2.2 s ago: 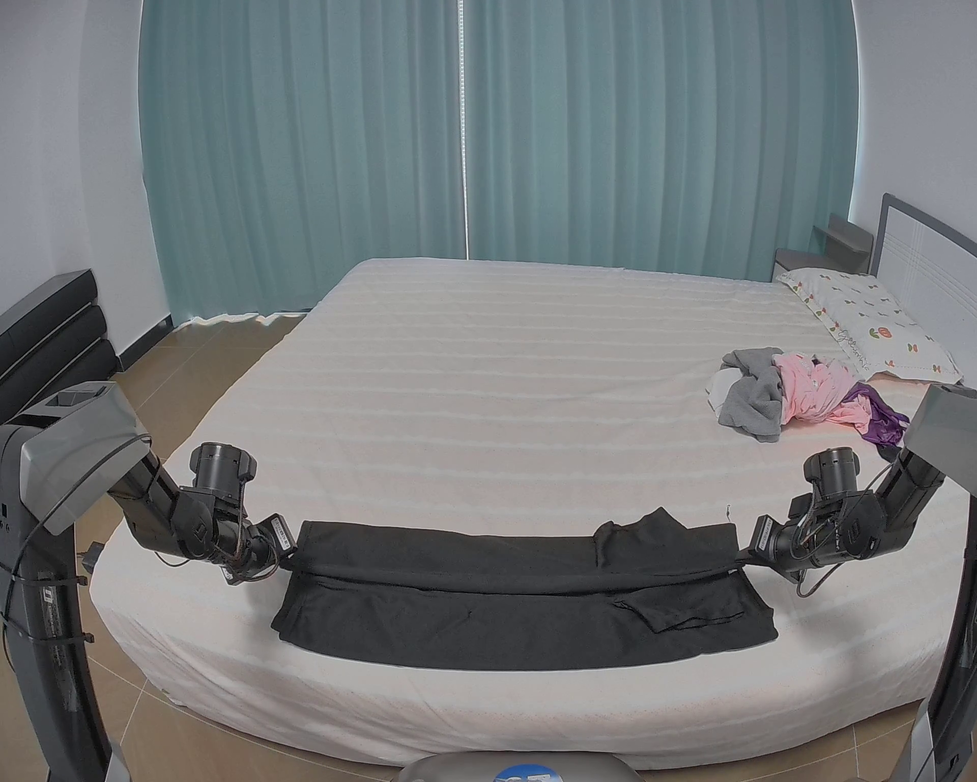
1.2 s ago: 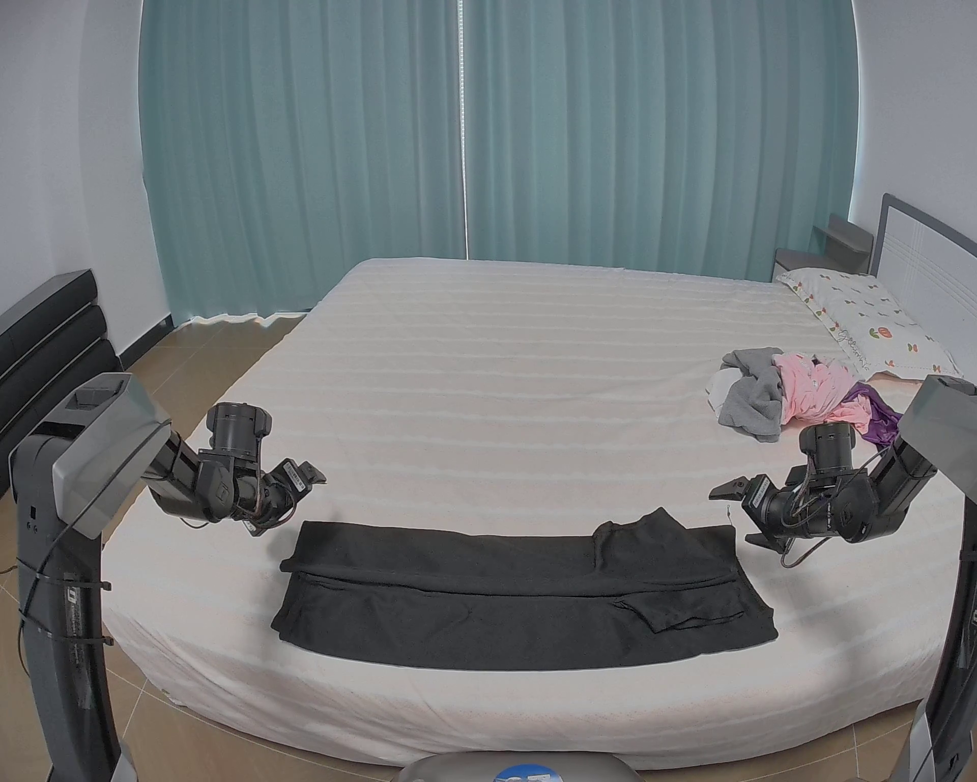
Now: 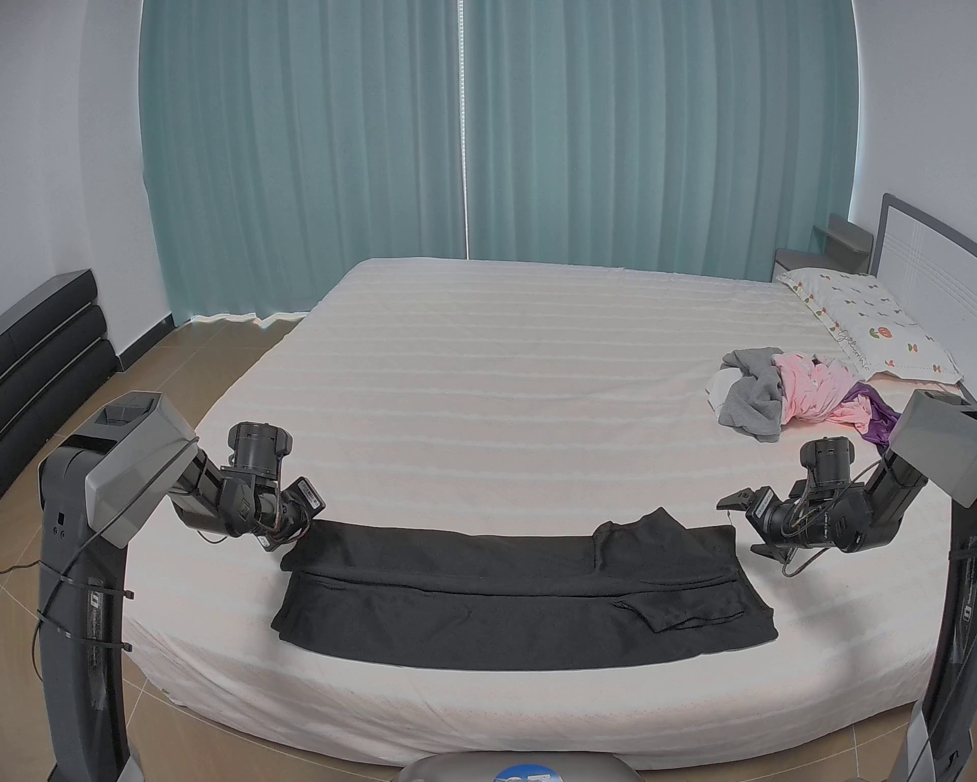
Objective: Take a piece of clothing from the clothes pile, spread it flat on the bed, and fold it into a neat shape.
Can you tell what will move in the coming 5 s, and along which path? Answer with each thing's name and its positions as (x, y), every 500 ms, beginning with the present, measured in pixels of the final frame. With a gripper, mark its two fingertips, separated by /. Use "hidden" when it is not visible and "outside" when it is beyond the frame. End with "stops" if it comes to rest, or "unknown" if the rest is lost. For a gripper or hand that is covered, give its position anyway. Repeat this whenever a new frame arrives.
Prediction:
robot's left gripper: (306, 516)/(309, 514) (299, 515)/(301, 512) (298, 516)/(301, 514) (299, 517)/(301, 515) (299, 517)/(301, 515) (298, 516)/(300, 514) (284, 531)/(315, 502) (274, 536)/(312, 489) stops
robot's right gripper: (720, 507)/(752, 548) (741, 501)/(772, 541) (727, 501)/(760, 539) (708, 512)/(743, 544) (740, 523)/(742, 525) (743, 516)/(745, 518) (730, 500)/(755, 526) (698, 478)/(736, 512) (674, 514)/(719, 535) (665, 529)/(711, 547) (683, 547)/(696, 551)

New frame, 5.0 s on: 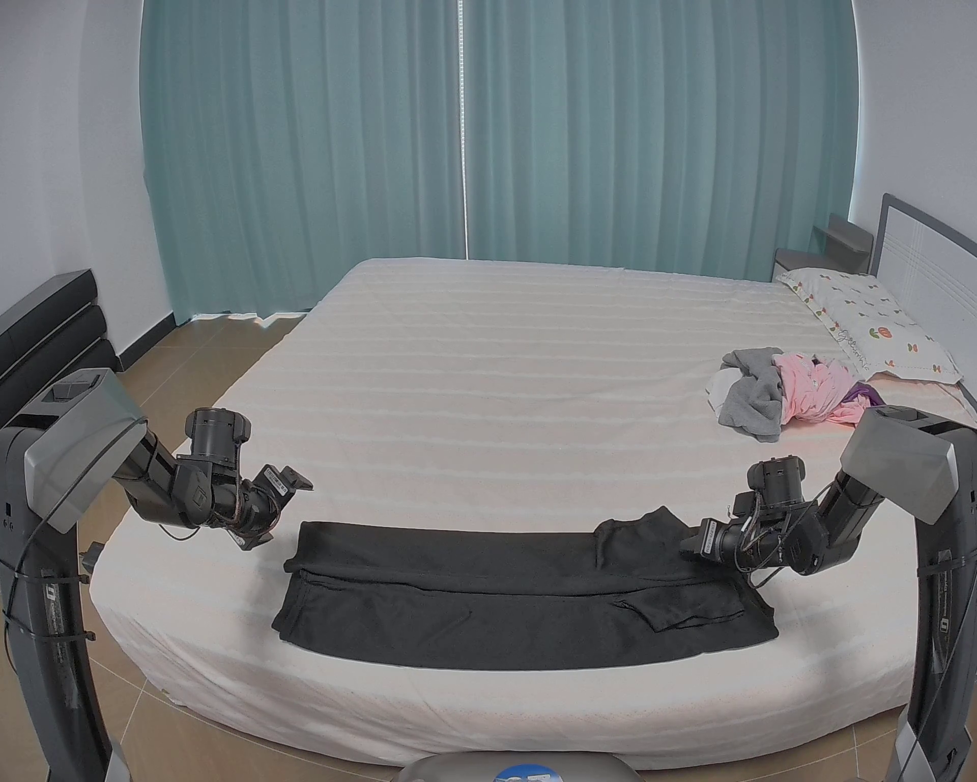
black garment: (530, 594) (530, 594) (529, 595) (528, 596) (528, 596) (528, 596) (528, 596) (528, 596) (527, 591) (521, 572) (522, 565)
robot's left gripper: (270, 533)/(308, 486) (269, 533)/(308, 486) (270, 536)/(309, 489) (269, 544)/(310, 500) (274, 576)/(325, 537) (300, 556)/(304, 553) (296, 541)/(298, 539) (294, 538)/(297, 536) (292, 521)/(295, 518) (284, 460)/(286, 457) (289, 463)/(292, 461)
robot's right gripper: (683, 547)/(696, 551) (702, 546)/(705, 547) (710, 555)/(713, 556) (717, 572)/(719, 573) (701, 554)/(747, 580) (706, 557)/(754, 590) (701, 566)/(750, 603) (717, 580)/(725, 586) (735, 553)/(737, 555) (731, 488)/(733, 491) (727, 468)/(729, 471)

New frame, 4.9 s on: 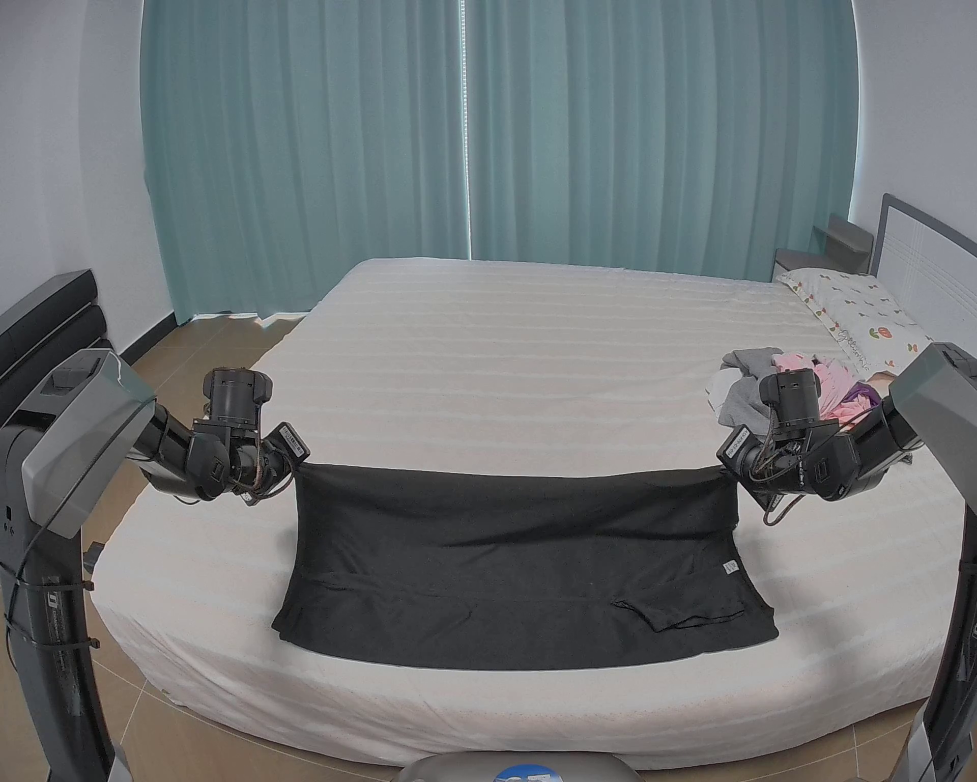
black garment: (522, 567) (521, 561) (521, 566) (523, 578) (526, 591) stops
robot's left gripper: (289, 463)/(291, 461) (286, 454)/(289, 451) (288, 463)/(291, 461) (284, 491)/(286, 488) (276, 528)/(278, 527) (278, 555)/(281, 553) (282, 567)/(287, 564) (258, 540)/(307, 504) (284, 534)/(330, 498) (299, 520)/(302, 518) (296, 522)/(298, 520)
robot's right gripper: (727, 471)/(729, 473) (726, 464)/(728, 466) (722, 464)/(724, 466) (730, 491)/(732, 493) (738, 532)/(741, 534) (736, 561)/(738, 563) (731, 574)/(739, 579) (715, 521)/(759, 558) (721, 501)/(756, 545) (727, 509)/(761, 553) (731, 512)/(764, 555)

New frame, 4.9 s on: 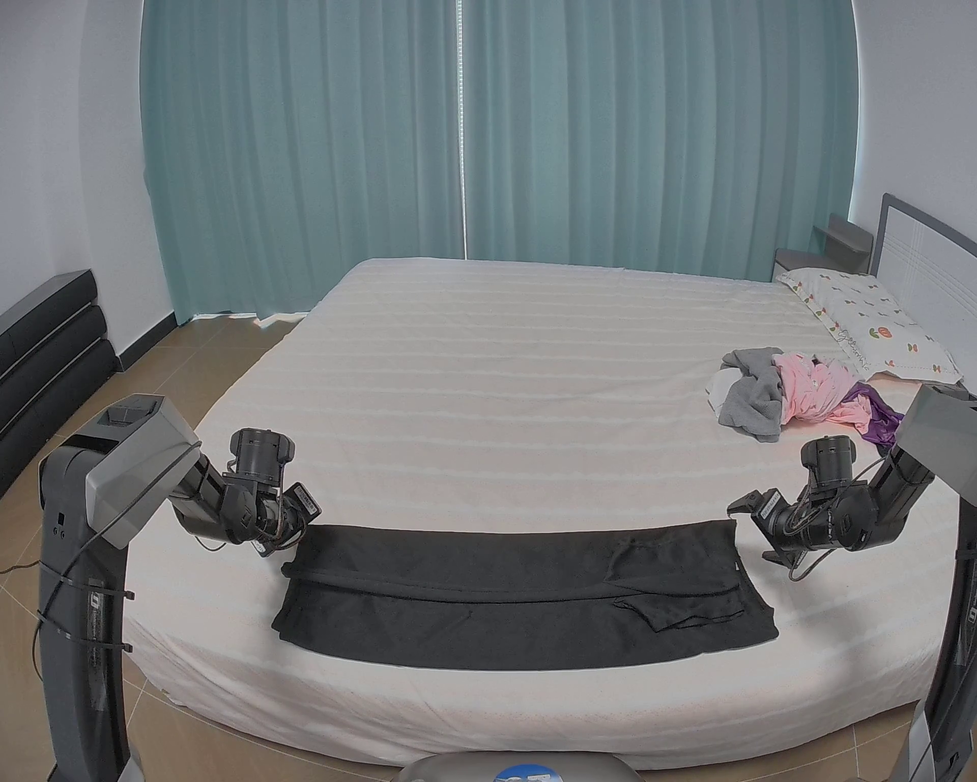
black garment: (527, 596) (527, 596) (527, 596) (527, 594) (527, 594) (527, 594) (525, 578) (524, 562) stops
robot's left gripper: (297, 521)/(299, 519) (290, 535)/(321, 507) (292, 548)/(338, 512) (307, 521)/(310, 519) (303, 523)/(308, 519) (276, 542)/(321, 502) (276, 563)/(321, 519) (293, 568)/(335, 518) stops
robot's right gripper: (731, 512)/(764, 555) (731, 513)/(764, 556) (729, 513)/(762, 557) (729, 514)/(762, 557) (729, 514)/(762, 558) (730, 518)/(763, 562) (706, 537)/(739, 585) (686, 542)/(718, 592) (676, 550)/(711, 597) (675, 556)/(707, 593) (693, 571)/(695, 574)

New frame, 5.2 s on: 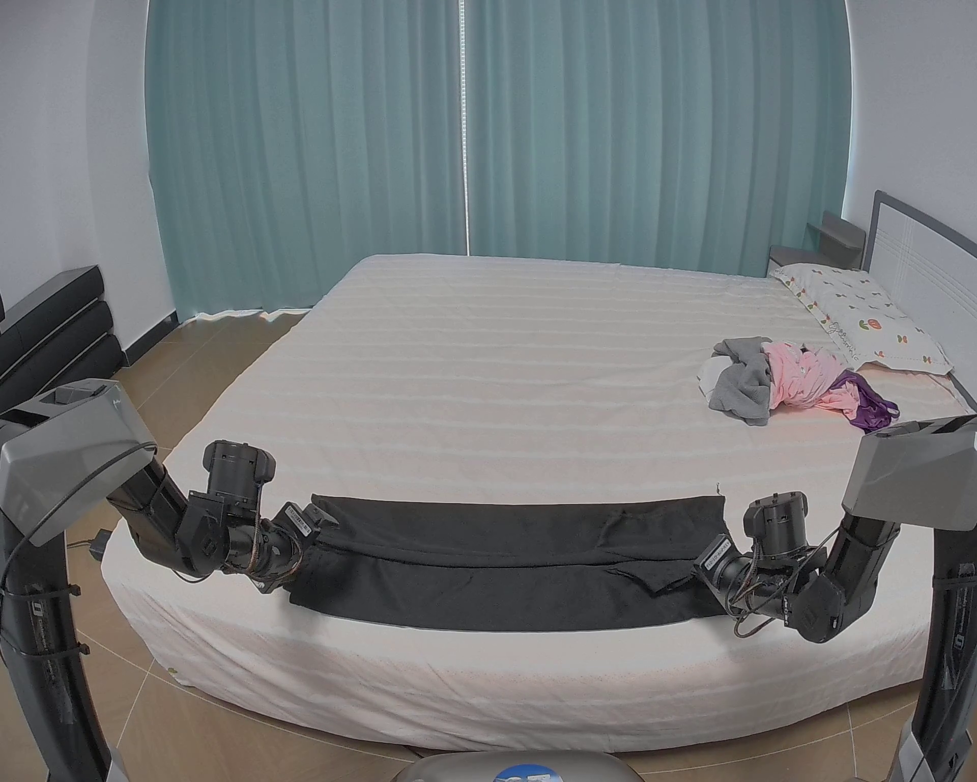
black garment: (524, 562) (524, 562) (524, 562) (524, 571) (525, 586) (525, 588) (525, 588) (526, 588) (527, 582) (525, 569) (510, 568)
robot's left gripper: (292, 573)/(333, 524) (291, 575)/(333, 526) (291, 576)/(333, 527) (288, 568)/(329, 518) (277, 546)/(327, 515) (295, 559)/(347, 534) (303, 569)/(341, 555) (314, 563)/(318, 561) (314, 555)/(319, 554) (318, 541)/(322, 539) (318, 525)/(322, 522)
robot's right gripper: (695, 571)/(697, 573) (698, 592)/(700, 594) (698, 555)/(734, 601) (713, 536)/(745, 586) (712, 536)/(744, 586) (712, 537)/(743, 587) (710, 539)/(742, 588) (710, 540)/(742, 590) (715, 536)/(745, 587) stops

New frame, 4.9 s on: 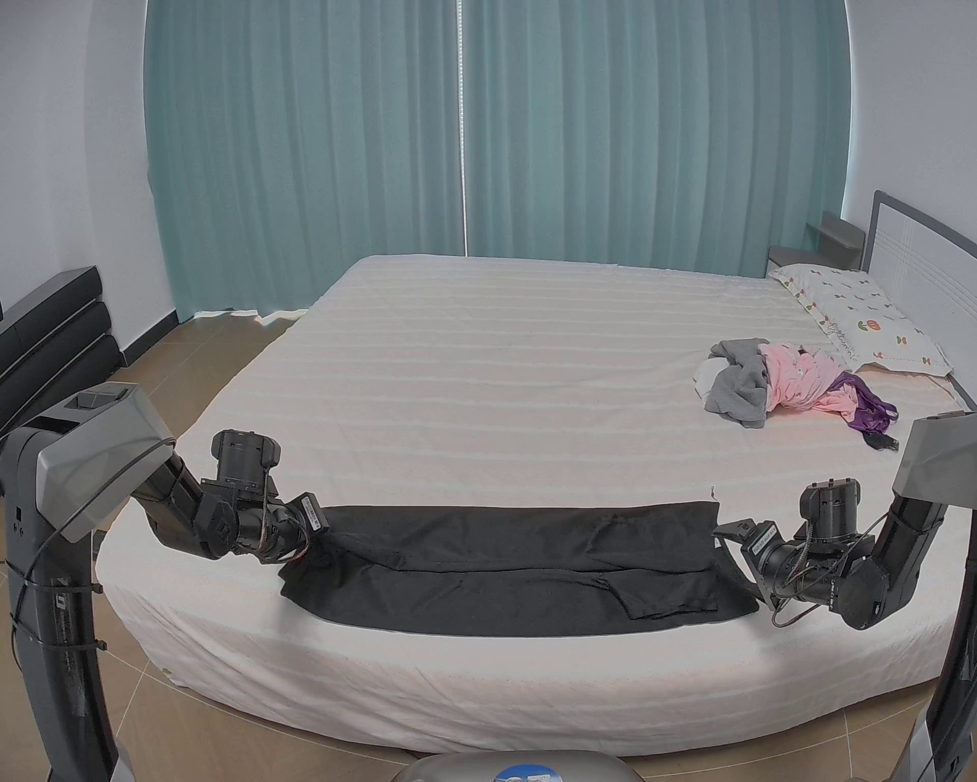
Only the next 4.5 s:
black garment: (516, 568) (485, 570) (451, 570) (408, 570) (395, 577) (400, 582) (401, 583) (403, 585) (448, 584) (504, 584)
robot's left gripper: (318, 530)/(322, 527) (329, 506)/(334, 503) (363, 497)/(368, 494) (403, 500)/(409, 498) (437, 522)/(442, 519) (445, 546)/(491, 528) (393, 550)/(458, 517) (341, 554)/(393, 508) (333, 567)/(380, 519) (327, 571)/(372, 521)
robot's right gripper: (719, 533)/(747, 585) (719, 535)/(747, 587) (719, 535)/(747, 587) (717, 537)/(745, 588) (715, 539)/(743, 590) (713, 541)/(742, 592) (713, 542)/(742, 593) (713, 543)/(742, 593) (712, 543)/(741, 594) (686, 539)/(720, 588)

